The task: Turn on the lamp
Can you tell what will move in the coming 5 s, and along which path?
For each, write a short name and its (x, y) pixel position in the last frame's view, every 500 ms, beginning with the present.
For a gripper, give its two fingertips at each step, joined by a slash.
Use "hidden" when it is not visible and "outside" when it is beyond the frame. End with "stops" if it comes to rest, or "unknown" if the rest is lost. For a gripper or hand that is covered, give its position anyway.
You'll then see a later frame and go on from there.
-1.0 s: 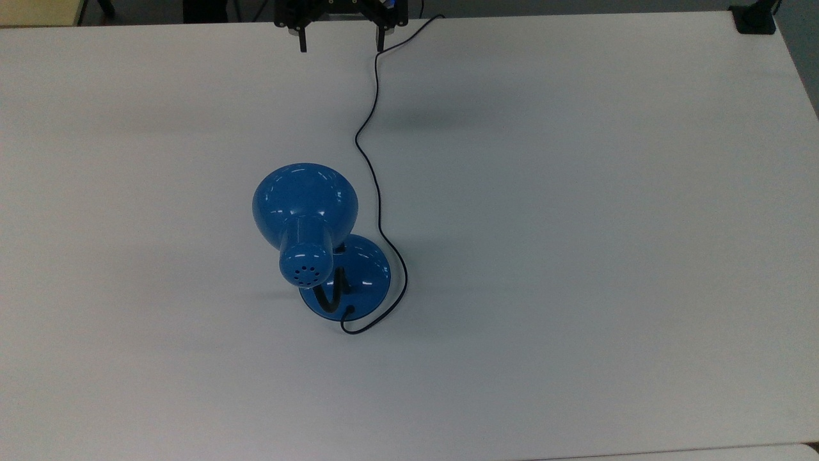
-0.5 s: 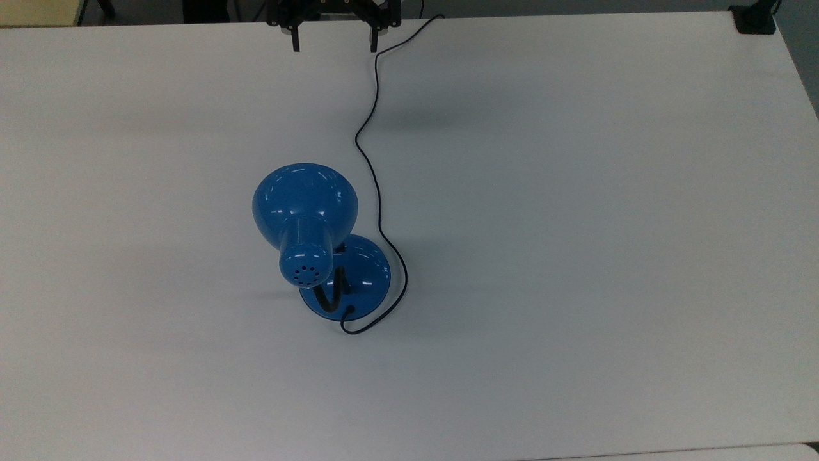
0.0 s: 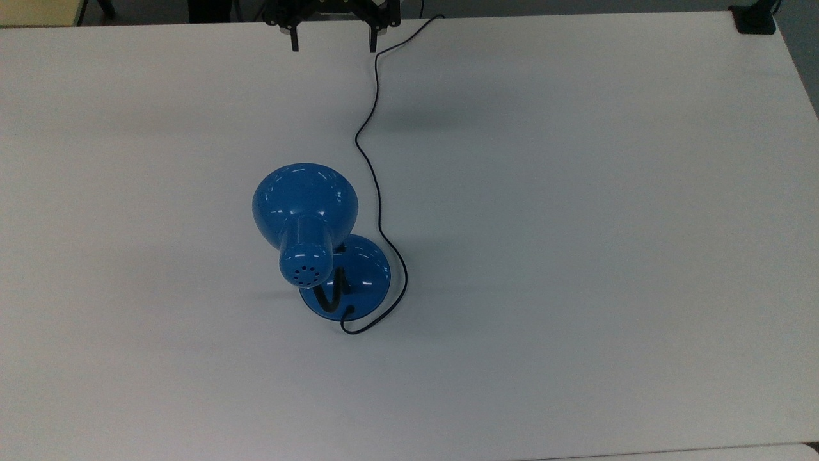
gripper: (299, 47)/(369, 47) (317, 54)/(354, 54) (337, 56)/(338, 56) (336, 66)/(337, 66) (316, 146)/(316, 146) (323, 217)/(324, 217) (332, 243)/(333, 243) (344, 245)/(345, 245) (347, 247)/(348, 247) (348, 258)/(349, 258) (349, 259)/(349, 259)

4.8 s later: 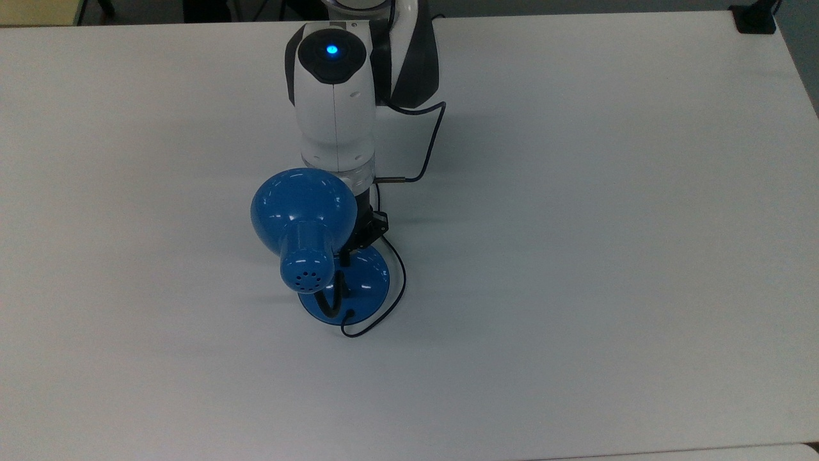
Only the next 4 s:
gripper: (349, 259)/(350, 259) (344, 258)/(344, 258) (342, 251)/(342, 251) (342, 251)/(343, 251) (345, 252)/(346, 252) (346, 252)/(346, 252) (338, 224)/(339, 224) (332, 171)/(333, 171) (318, 69)/(320, 69)

